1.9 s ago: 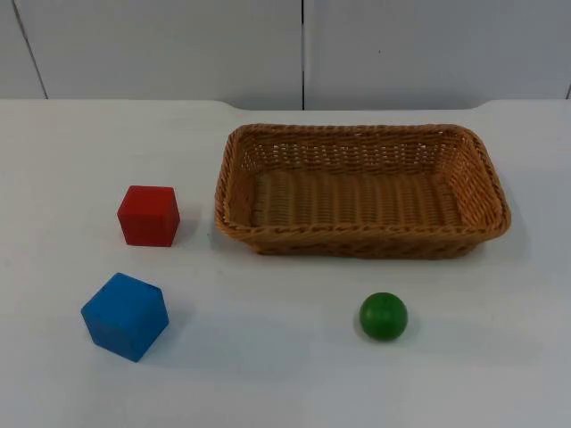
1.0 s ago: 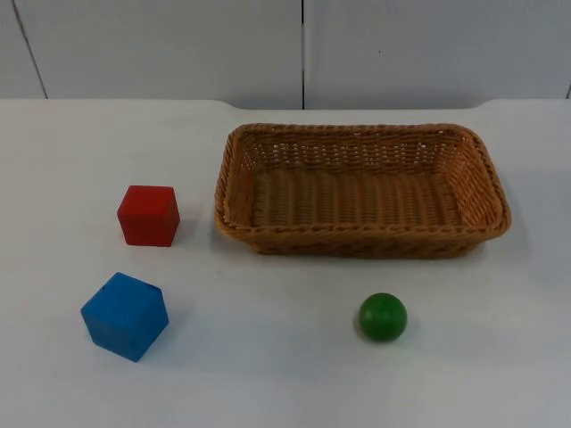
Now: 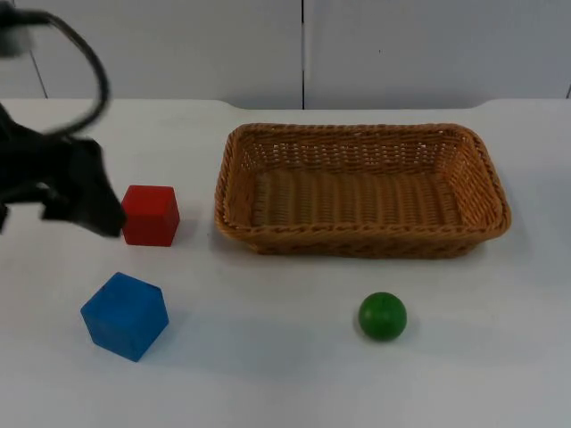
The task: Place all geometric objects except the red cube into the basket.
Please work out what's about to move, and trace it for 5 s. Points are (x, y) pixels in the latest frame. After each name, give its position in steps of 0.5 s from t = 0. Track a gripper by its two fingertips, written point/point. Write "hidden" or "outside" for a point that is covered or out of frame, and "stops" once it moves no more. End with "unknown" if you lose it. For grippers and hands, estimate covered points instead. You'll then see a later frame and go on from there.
blue cube: (125, 317) (125, 317) (125, 317) (124, 289) (138, 170) (225, 139) (313, 108) (344, 137) (341, 179) stops
left gripper: (116, 232)/(25, 196) (163, 315)/(70, 280) (169, 334)/(75, 289) (147, 303)/(93, 274) (162, 186)/(107, 156) (248, 152)/(195, 126) (334, 119)/(284, 96) (364, 147)/(318, 125) (372, 182)/(313, 156) (392, 172)/(309, 141) outside

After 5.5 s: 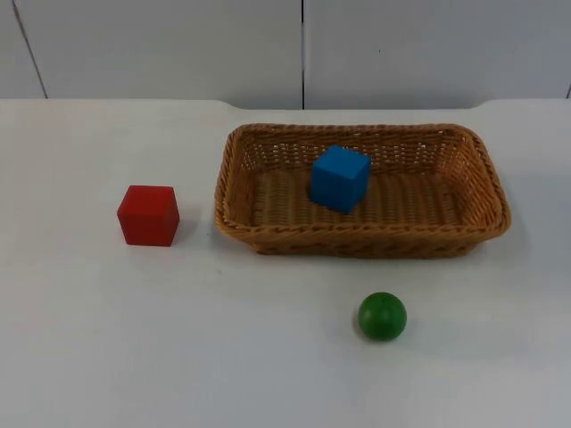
green ball: (383, 317) (383, 317) (383, 317) (383, 317) (383, 317) hidden hidden hidden hidden (388, 189) (382, 188)
right gripper: outside outside (360, 294)/(437, 244) (361, 312)/(423, 269) (362, 331)/(410, 294) (371, 306)/(410, 275) (418, 185)/(456, 159) (430, 126)/(476, 102) (403, 139)/(463, 114) (377, 152)/(451, 127) outside

